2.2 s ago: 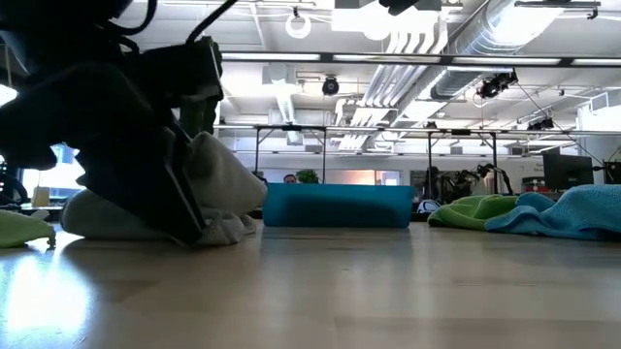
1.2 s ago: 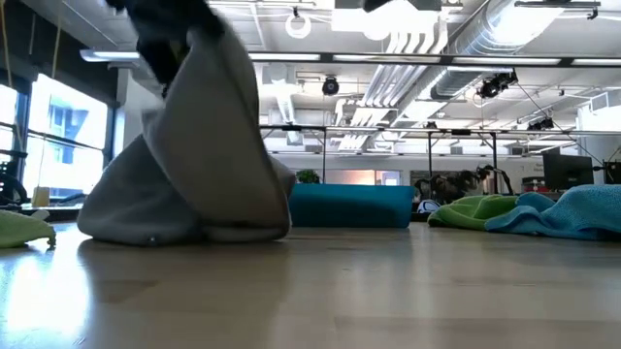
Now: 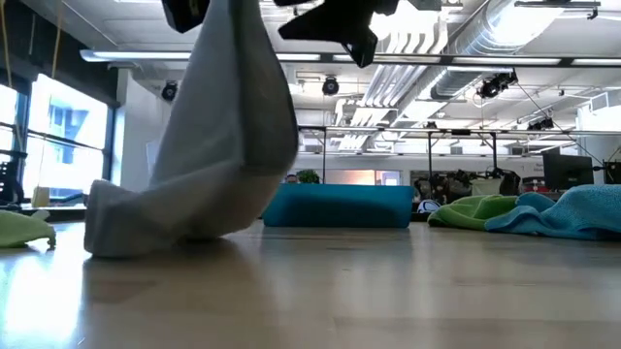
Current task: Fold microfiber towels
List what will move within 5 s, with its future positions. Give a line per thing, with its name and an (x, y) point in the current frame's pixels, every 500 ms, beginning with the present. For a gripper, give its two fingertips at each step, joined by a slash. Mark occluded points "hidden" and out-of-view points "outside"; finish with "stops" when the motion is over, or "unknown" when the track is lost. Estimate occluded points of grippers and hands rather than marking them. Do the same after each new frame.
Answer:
gray microfiber towel: (212, 147) (205, 121) (215, 116) (233, 112) (266, 105) (305, 96) (342, 86) (364, 71) (358, 90) (352, 119) (353, 137)
robot's left gripper: outside outside outside outside outside outside (265, 22)/(265, 22) outside outside outside (228, 1)/(228, 0)
robot's right gripper: (277, 7)/(282, 36) (266, 106)/(278, 122) (264, 139)/(270, 146) (309, 127)/(309, 127) (362, 12)/(362, 12) (481, 7)/(481, 7) (433, 27)/(433, 27) (429, 10)/(429, 10) (437, 1)/(437, 1) (418, 39)/(418, 39) (479, 52)/(479, 52)

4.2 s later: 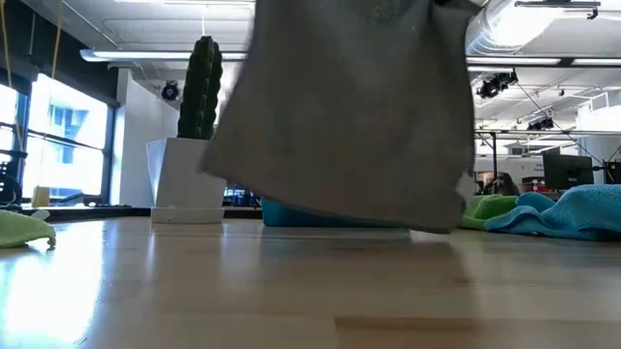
gray microfiber towel: (351, 109) (353, 126) (354, 144) (343, 158) (330, 176) (337, 192) (330, 199) (332, 207) (332, 211) (332, 216) (332, 225)
robot's left gripper: outside (259, 6)/(259, 5) (203, 32)/(202, 31) (158, 53)/(157, 51) (158, 70)/(157, 69) (210, 83)/(210, 82) (228, 126)/(228, 126) (230, 157)/(230, 157) (233, 160)/(234, 159) (208, 167)/(208, 167) (199, 201)/(199, 201)
robot's right gripper: (435, 10)/(435, 10) (423, 45)/(423, 45) (509, 78)/(509, 78) (500, 77)/(500, 77) (481, 96)/(481, 96) (519, 169)/(519, 169) (440, 166)/(440, 166) (426, 183)/(426, 183) (436, 205)/(435, 205) (429, 210)/(429, 210) (421, 211)/(421, 211)

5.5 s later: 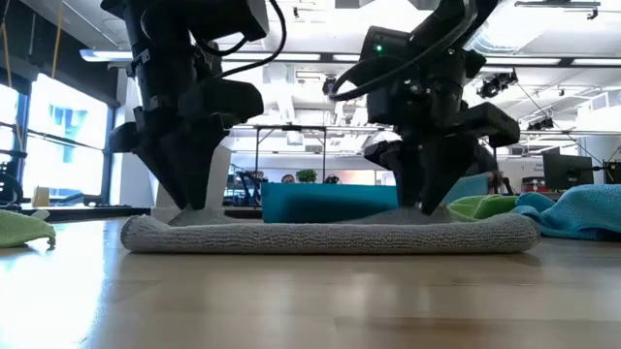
gray microfiber towel: (331, 234) (331, 235) (331, 235) (331, 235) (330, 235) (324, 234) (313, 234) (414, 228) (467, 212) (409, 212) (391, 209)
robot's left gripper: (188, 206)/(198, 205) (204, 172)/(212, 171) (206, 177)/(197, 174) (175, 222)/(161, 224) (161, 231)/(144, 233) (158, 216)/(146, 216) (194, 103)/(192, 91) (195, 25)/(197, 7) (196, 21)/(197, 2) (194, 18)/outside (190, 7)/outside
robot's right gripper: (426, 215)/(408, 216) (421, 168)/(414, 174) (488, 183)/(495, 191) (452, 179)/(468, 188) (458, 216)/(476, 221) (451, 247)/(468, 248) (438, 241)/(439, 241) (510, 220)/(510, 220) (507, 156)/(507, 156) (375, 173)/(375, 173) (347, 165)/(347, 165)

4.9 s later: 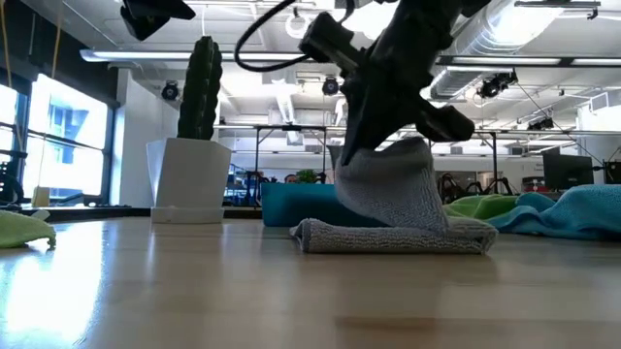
gray microfiber towel: (393, 208) (385, 213) (383, 221) (384, 227) (384, 227) (384, 227) (384, 229) (383, 231) (375, 201) (367, 171) (364, 135)
robot's left gripper: (191, 10)/outside outside outside outside (174, 6)/outside (168, 13)/outside (168, 14)/outside (168, 15)/outside (170, 22)/(165, 8) (171, 22)/(165, 9) (176, 29)/(172, 18)
robot's right gripper: (348, 167)/(348, 167) (325, 153)/(343, 165) (364, 170)/(386, 179) (433, 164)/(456, 171) (425, 156)/(462, 168) (339, 111)/(358, 140) (343, 177)/(346, 186) (332, 247)/(331, 238) (342, 262)/(343, 260) (327, 175)/(328, 176) (344, 75)/(344, 75)

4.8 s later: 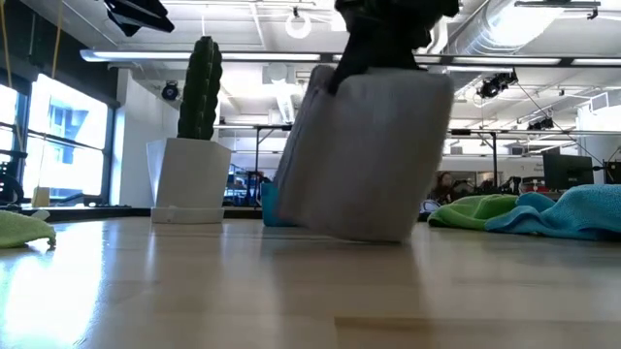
gray microfiber towel: (362, 153) (368, 109) (391, 127) (360, 178) (339, 178) (331, 182) (332, 185) stops
robot's left gripper: (170, 24)/(164, 12) (186, 39)/(185, 31) (199, 43)/(202, 36) (198, 47)/(202, 41) (198, 48)/(202, 41) (199, 47)/(202, 40) (199, 44)/(202, 35) (145, 68)/(143, 54) (26, 99)/(13, 78) outside outside
robot's right gripper: (332, 97)/(332, 97) (356, 71)/(356, 71) (377, 102)/(377, 102) (336, 159)/(336, 159) (318, 163)/(318, 163) (312, 163)/(314, 164) (319, 114)/(329, 122) (314, 81)/(327, 100) (316, 57)/(329, 79) (346, 73)/(356, 93) (343, 67)/(351, 88)

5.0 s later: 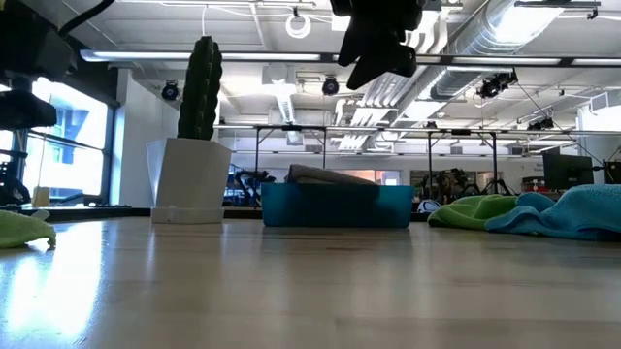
light green microfiber towel: (16, 229) (20, 228) (65, 207) (132, 194) (189, 204) (211, 205) (254, 188) (292, 171) (299, 166) (327, 160) (383, 150)
robot's left gripper: outside outside (105, 180)/(105, 180) (254, 93)/(254, 93) (286, 117)/(286, 117) (289, 121)/(289, 121) (305, 83)/(305, 83) (308, 60)/(308, 60) (311, 45)/(311, 45) (318, 37)/(320, 29) (328, 6)/outside
robot's right gripper: (343, 67)/(352, 88) (336, 63)/(345, 85) (331, 59)/(340, 81) (331, 59)/(340, 81) (316, 46)/(326, 71) (315, 55)/(321, 74) (342, 32)/(345, 48) (331, 8)/(335, 33) (318, 33)/(324, 51) (335, 44)/(335, 44) outside

